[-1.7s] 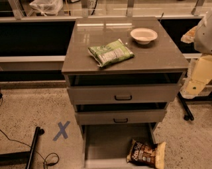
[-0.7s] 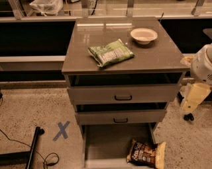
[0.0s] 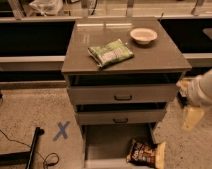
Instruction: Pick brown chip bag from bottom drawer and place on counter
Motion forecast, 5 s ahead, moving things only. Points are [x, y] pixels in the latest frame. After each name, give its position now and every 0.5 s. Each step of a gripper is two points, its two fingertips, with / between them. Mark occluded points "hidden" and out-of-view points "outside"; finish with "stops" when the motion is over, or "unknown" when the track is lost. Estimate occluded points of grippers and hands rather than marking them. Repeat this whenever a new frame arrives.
robot gripper with yellow fingers: [186, 129]/[178, 84] [185, 136]/[178, 93] [183, 138]/[178, 97] [179, 143]/[181, 111] [175, 148]/[179, 125] [170, 152]/[175, 139] [167, 153]/[172, 146] [163, 151]/[167, 150] [157, 150]/[161, 152] [153, 150]/[157, 154] [151, 152]/[153, 153]

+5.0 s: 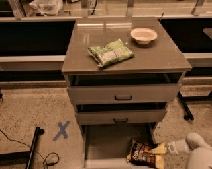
brown chip bag: [147, 154] [149, 154] [154, 155] [159, 156] [165, 156] [163, 142] [161, 123] [160, 120] [157, 103] [155, 79] [150, 53]
robot gripper with yellow fingers: [151, 152]/[153, 153] [155, 151]/[156, 153] [158, 149]/[159, 152] [160, 147]/[162, 151] [163, 146]/[164, 151] [155, 132]/[157, 137] [148, 113]/[150, 118] [147, 111]/[149, 115] [146, 94]/[149, 98] [145, 69]/[148, 73] [138, 40]/[142, 44]

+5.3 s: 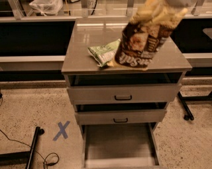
brown chip bag: [146, 36] [129, 16] [123, 13] [121, 11] [118, 7] [115, 3] [110, 2] [104, 9] [100, 18] [97, 21] [95, 22]
robot gripper with yellow fingers: [132, 20]/[137, 24] [119, 3]/[124, 5] outside outside outside outside outside outside [90, 9]/[93, 8] [88, 16]/[91, 15] [86, 19]/[91, 18]

